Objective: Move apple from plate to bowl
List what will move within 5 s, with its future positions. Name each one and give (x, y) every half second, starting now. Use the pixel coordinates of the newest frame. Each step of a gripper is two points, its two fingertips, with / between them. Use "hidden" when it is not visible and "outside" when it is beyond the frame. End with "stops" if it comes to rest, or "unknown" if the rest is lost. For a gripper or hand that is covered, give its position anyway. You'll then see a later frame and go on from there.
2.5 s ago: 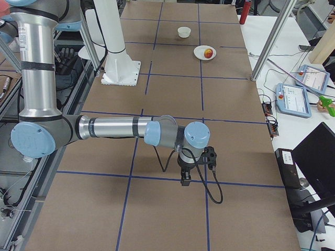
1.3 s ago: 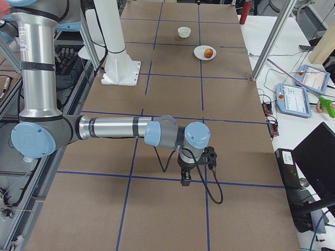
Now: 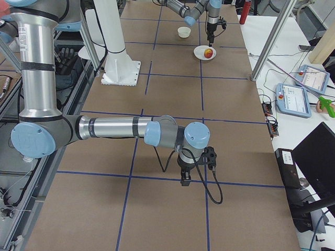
red-yellow apple: (208, 53) (208, 53) (208, 53) (208, 53) (208, 53) (207, 41) (204, 32) (197, 28) (191, 24) (188, 24) (187, 25)
robot's left gripper: (208, 45)/(209, 51) (207, 49)/(209, 55) (206, 52)/(207, 58) (205, 53)/(207, 60) (206, 54)/(207, 59) (209, 44)/(210, 48) (198, 29)/(198, 34) (185, 21)/(184, 25) (186, 25)/(186, 29) (187, 27)/(187, 30) (184, 28)/(184, 31)

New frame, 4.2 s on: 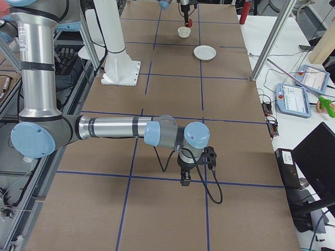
red-yellow apple: (188, 23) (188, 24) (186, 26) (183, 28) (183, 31) stops
robot's left gripper: (187, 26)/(187, 30) (187, 27)/(187, 30) (182, 29)/(183, 32) (181, 31)/(181, 34) (181, 30)/(181, 34) (181, 28)/(181, 32) (189, 16)/(187, 20) (193, 4)/(190, 9) outside/(187, 1) outside outside

